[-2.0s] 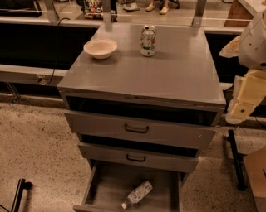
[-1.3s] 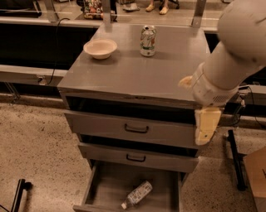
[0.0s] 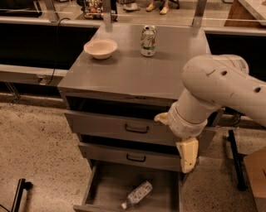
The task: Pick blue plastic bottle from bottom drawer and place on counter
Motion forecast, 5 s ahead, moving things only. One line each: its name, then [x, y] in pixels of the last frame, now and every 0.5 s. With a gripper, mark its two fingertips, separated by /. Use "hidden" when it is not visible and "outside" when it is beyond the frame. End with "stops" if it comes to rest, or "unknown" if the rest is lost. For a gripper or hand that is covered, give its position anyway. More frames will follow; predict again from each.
robot gripper: [155, 119]/[186, 171] [152, 130]/[184, 182] [150, 142]/[181, 193] [148, 151]/[178, 200] [145, 163]/[175, 206] [142, 175]/[171, 210] [140, 174]/[166, 210] [137, 173]/[161, 209] [137, 177]/[159, 210] [136, 181]/[157, 210] [133, 183]/[153, 210]

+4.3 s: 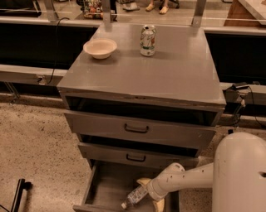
clear plastic bottle with blue label: [138, 194] [138, 194] [138, 194] [138, 195] [138, 198] [138, 199] [138, 198] [137, 195] [138, 193] [141, 190] [144, 188]
robot gripper: [137, 181]/[159, 210] [134, 183]/[155, 210] [132, 182]/[152, 210] [131, 183]/[149, 210] [133, 188]/[146, 209] [135, 190]/[144, 207] [135, 190]/[143, 205] [135, 187]/[142, 204] [137, 184]/[143, 202] [139, 181]/[145, 200] [142, 178]/[147, 198]

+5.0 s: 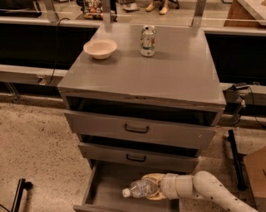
clear plastic bottle with blue label: [144, 188] [147, 179] [153, 169] [155, 166] [160, 159] [170, 140] [178, 115] [189, 96] [180, 82] [162, 72] [148, 68]
robot gripper: [142, 178]/[147, 198] [146, 169]/[151, 189] [151, 159]/[156, 179] [153, 157]/[158, 176] [159, 149]/[164, 169] [167, 129]/[173, 149] [172, 104]/[182, 125] [183, 82]/[195, 106] [175, 69]/[187, 93] [158, 60]/[170, 83] [145, 57]/[158, 79]

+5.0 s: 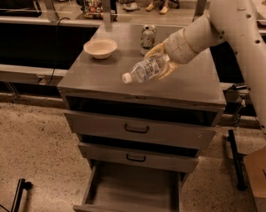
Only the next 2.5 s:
clear plastic bottle with blue label: [148, 68] [150, 70] [157, 75] [154, 73] [155, 74] [158, 75]
robot gripper: [145, 57]/[158, 79] [146, 59]/[159, 80] [154, 65]/[164, 86] [150, 59]/[165, 88] [156, 46]/[177, 90] [162, 38]/[187, 91]

